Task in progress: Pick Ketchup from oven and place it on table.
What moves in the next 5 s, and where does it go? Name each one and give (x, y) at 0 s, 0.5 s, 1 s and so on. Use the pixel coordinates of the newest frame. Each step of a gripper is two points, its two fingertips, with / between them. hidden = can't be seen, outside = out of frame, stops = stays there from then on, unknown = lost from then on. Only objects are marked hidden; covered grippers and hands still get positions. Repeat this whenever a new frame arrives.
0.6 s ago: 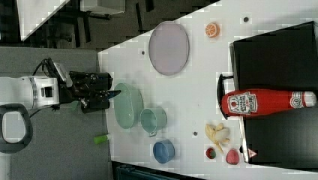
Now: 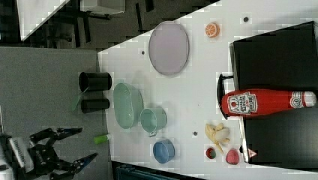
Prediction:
red ketchup bottle: (265, 102) (265, 102) (265, 102) (264, 101) (262, 100) (260, 99) (259, 99) stops
robot gripper: (82, 129)/(98, 153) (139, 112)/(153, 140) (195, 96)/(208, 127) (218, 91)/(228, 120) (231, 91)/(237, 113) (243, 90)/(246, 107) (212, 92)/(215, 107) (175, 95)/(179, 108) (155, 96)/(160, 108) (172, 93)/(176, 106) (184, 91)/(188, 105)

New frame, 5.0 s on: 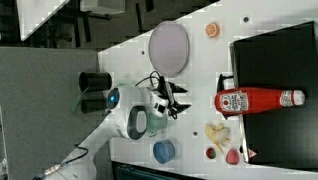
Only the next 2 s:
robot gripper: (188, 91)/(191, 105) (146, 86)/(152, 107) (105, 82)/(112, 109) (99, 82)/(107, 111) (110, 85)/(118, 112)

